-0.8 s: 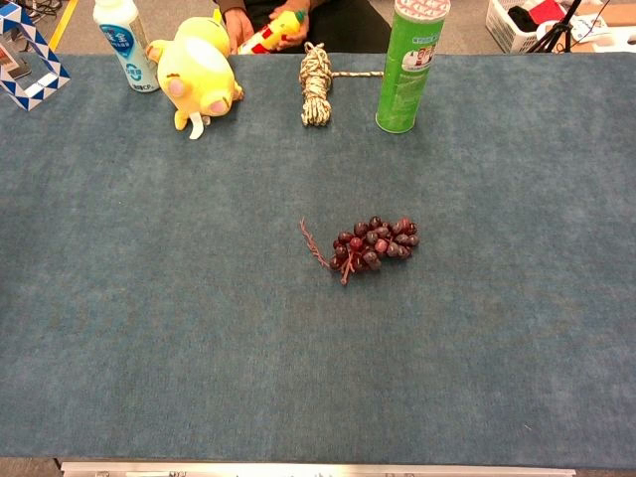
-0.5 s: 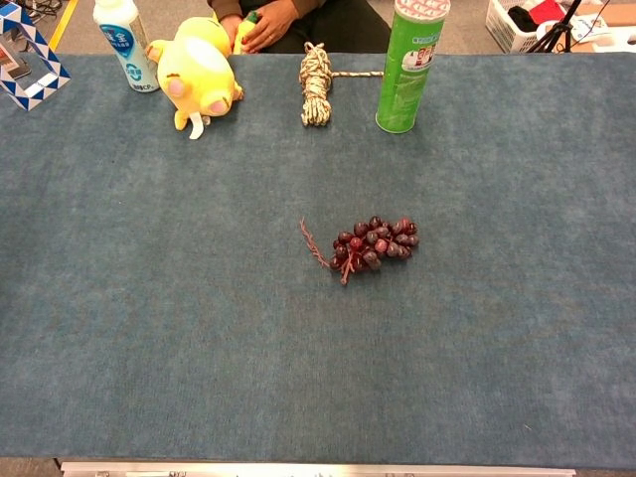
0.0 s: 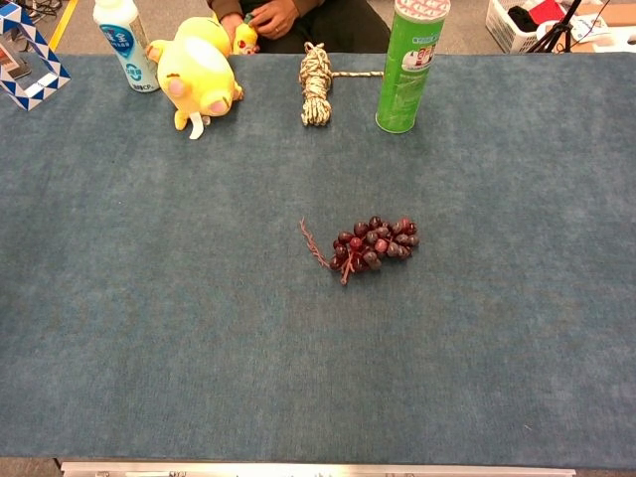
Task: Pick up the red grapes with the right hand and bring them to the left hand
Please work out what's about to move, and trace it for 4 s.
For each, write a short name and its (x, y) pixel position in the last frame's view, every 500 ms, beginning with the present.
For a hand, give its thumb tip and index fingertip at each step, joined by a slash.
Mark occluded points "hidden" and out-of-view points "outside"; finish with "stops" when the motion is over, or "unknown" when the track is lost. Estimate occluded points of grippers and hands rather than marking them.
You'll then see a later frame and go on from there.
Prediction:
yellow bottle with green cap: (244, 38) (284, 44) (315, 51) (316, 55) hidden hidden hidden hidden hidden
left robot hand: outside outside outside (18, 173)/(10, 14) (95, 180)/(80, 8) (144, 182)/(162, 3) (187, 178)/(232, 3) (256, 191)/(294, 27) (288, 197)/(325, 43)
right robot hand: outside outside outside (595, 142)/(625, 166) (469, 172)/(548, 197) (389, 198)/(461, 220) (347, 216)/(415, 237) (337, 219)/(405, 240) (330, 223)/(397, 243)
human hand on the left: (240, 26)/(234, 48) (276, 38)/(272, 53) (305, 48)/(302, 58) (305, 48)/(303, 58) (306, 49)/(303, 59) (306, 50)/(303, 59) (307, 50)/(304, 59) outside outside
human hand on the right: (251, 13)/(250, 24) (294, 25)/(295, 39) (325, 35)/(331, 51) (311, 38)/(332, 52) (315, 39)/(332, 52) (316, 41)/(332, 53) (317, 42)/(333, 53) (320, 43)/(335, 54) (322, 42)/(335, 53)

